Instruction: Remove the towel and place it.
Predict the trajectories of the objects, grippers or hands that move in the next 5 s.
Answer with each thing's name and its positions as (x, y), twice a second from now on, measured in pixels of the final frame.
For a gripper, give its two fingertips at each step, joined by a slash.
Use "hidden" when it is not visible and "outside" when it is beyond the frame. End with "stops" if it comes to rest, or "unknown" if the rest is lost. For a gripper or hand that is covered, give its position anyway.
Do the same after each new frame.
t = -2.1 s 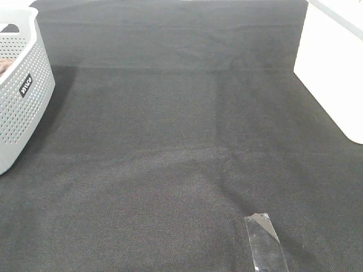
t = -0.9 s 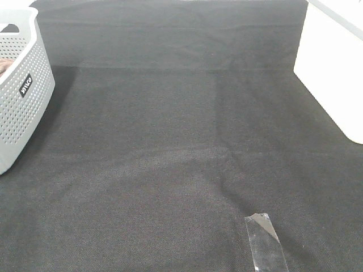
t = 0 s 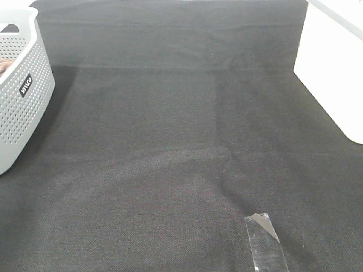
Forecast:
brown towel: (4, 66) (4, 66) (4, 66) (4, 66) (4, 66) (4, 66) (4, 66) (30, 62) (73, 55) (97, 51) (98, 51)
right gripper: outside outside outside outside outside outside outside outside outside (253, 77)/(277, 53) (180, 72)/(196, 45)

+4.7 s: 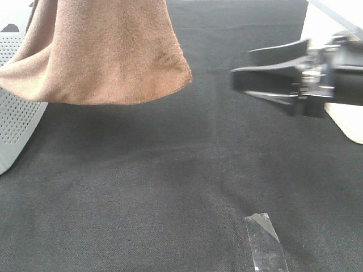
brown towel: (98, 51) (98, 51) (100, 51) (103, 52) (107, 46) (116, 37) (142, 32) (169, 27) (187, 25) (180, 33) (175, 31)
right gripper: (231, 79)/(248, 57) (160, 69)/(174, 40) (156, 65)/(166, 51) (153, 62)/(158, 59) outside outside outside outside outside outside outside

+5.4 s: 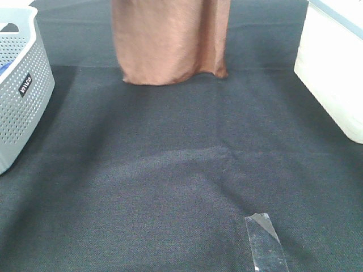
brown towel: (171, 28) (178, 34) (183, 36) (178, 41) (171, 61) (176, 100) (179, 162) (177, 172) (175, 183) (173, 193) (173, 198)
right gripper: outside outside outside outside outside (311, 82)/(308, 75) (340, 193)/(337, 185) (338, 219)/(337, 213) (336, 245)/(338, 241) (335, 266)/(338, 264) outside

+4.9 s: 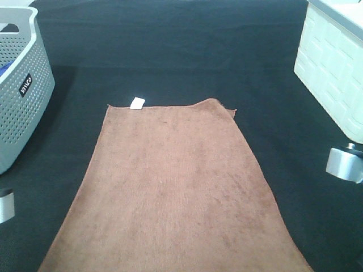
left gripper: outside outside outside outside outside (27, 189)/(82, 194) (56, 112)/(99, 114) (71, 116)/(109, 117) (85, 119)/(119, 118) (99, 119)/(131, 116) (115, 117)/(138, 116)
right gripper: outside outside outside outside outside (288, 152)/(325, 161) (268, 106)/(299, 114) (245, 107)/(271, 114) (230, 106)/(252, 115) (216, 105)/(236, 114) (205, 106)/(222, 113)

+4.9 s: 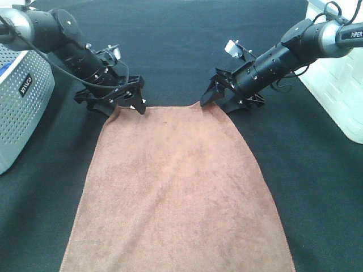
brown towel: (176, 196) (176, 196) (175, 192) (177, 180) (178, 169) (178, 173) (179, 176) (179, 179) stops
left gripper: (111, 116)/(142, 114) (124, 120)/(128, 119) (126, 103)/(129, 103) (127, 71)/(131, 70) (128, 45)/(132, 43) (129, 57)/(132, 55) (129, 69)/(133, 67) (130, 78)/(134, 76) (129, 77)/(133, 75) stops
right gripper: (201, 104)/(223, 113) (214, 111)/(217, 113) (214, 105)/(217, 108) (217, 73)/(220, 75) (220, 45)/(222, 48) (217, 52)/(219, 54) (213, 58)/(217, 61) (211, 64)/(215, 66) (213, 65)/(216, 68) (215, 67)/(218, 69) (211, 69)/(214, 72)

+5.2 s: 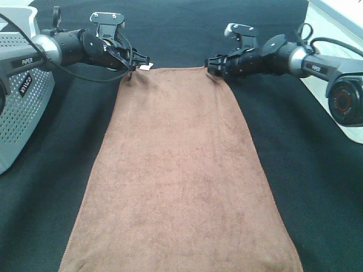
left gripper: (127, 76)/(131, 74) (127, 79)/(131, 76) (128, 78)/(132, 75) (129, 76)/(133, 74) (130, 74)/(134, 72) (130, 73)/(135, 71) (131, 74)/(136, 72) (132, 74)/(136, 73) (131, 72)/(138, 71) (105, 55)/(125, 56) (54, 30)/(94, 31)
right gripper: (208, 70)/(212, 73) (209, 72)/(213, 75) (208, 71)/(212, 74) (212, 68)/(217, 70) (217, 65)/(221, 67) (220, 66)/(224, 68) (221, 70)/(225, 71) (229, 69)/(233, 71) (234, 61)/(240, 63) (228, 45)/(239, 48) outside

